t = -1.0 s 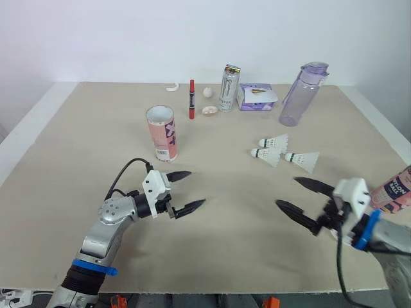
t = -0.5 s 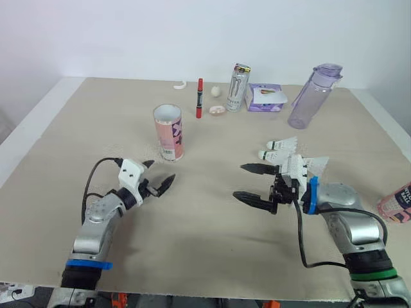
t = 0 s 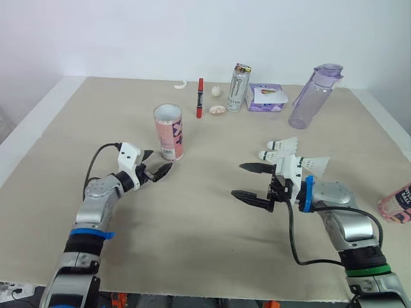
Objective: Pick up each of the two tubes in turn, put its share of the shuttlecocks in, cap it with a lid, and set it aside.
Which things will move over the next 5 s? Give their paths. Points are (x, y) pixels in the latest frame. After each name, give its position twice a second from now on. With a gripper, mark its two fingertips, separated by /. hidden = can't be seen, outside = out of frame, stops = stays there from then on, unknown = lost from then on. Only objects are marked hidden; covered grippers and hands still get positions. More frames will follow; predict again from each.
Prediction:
open pink shuttlecock tube: (169, 132) (169, 132) (170, 131) (172, 130) (176, 136) (197, 173) (209, 195) (212, 196) stops
left gripper: (153, 151)/(173, 162) (159, 144)/(177, 157) (163, 141)/(181, 153) (166, 138)/(186, 150) (173, 144)/(189, 156) (192, 177)/(198, 195) (199, 200)/(196, 219) stops
right gripper: (238, 166)/(231, 192) (244, 164)/(234, 190) (247, 164)/(236, 190) (250, 165)/(238, 190) (249, 170)/(237, 197) (240, 187)/(232, 220) (245, 187)/(238, 221) (287, 168)/(269, 189) (322, 157)/(296, 167) (303, 156)/(279, 167) (282, 159)/(261, 168)

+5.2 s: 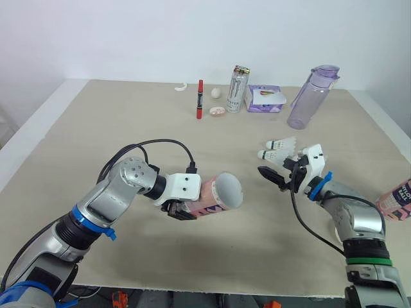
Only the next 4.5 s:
open pink shuttlecock tube: (213, 196) (213, 195) (213, 194) (213, 190) (213, 186) stops
white shuttlecock with green band: (275, 158) (270, 156) (265, 145) (250, 156) (238, 165) hidden hidden hidden hidden hidden
white shuttlecock with green band: (312, 165) (312, 165) hidden hidden hidden (312, 165) (311, 163) (310, 162) (298, 152) (275, 137)
left gripper: (200, 201)/(197, 218) (200, 200)/(197, 218) (200, 200)/(198, 218) (199, 196)/(200, 215) (199, 193)/(200, 212) (200, 192)/(201, 210) stops
right gripper: (279, 159)/(258, 167) (266, 152)/(256, 156) (261, 147)/(257, 149) (250, 160)/(245, 166) (248, 162)/(242, 177) (281, 130)/(268, 165) (311, 153)/(290, 169) (315, 161)/(300, 166) (297, 153)/(290, 157) (274, 142)/(270, 149)

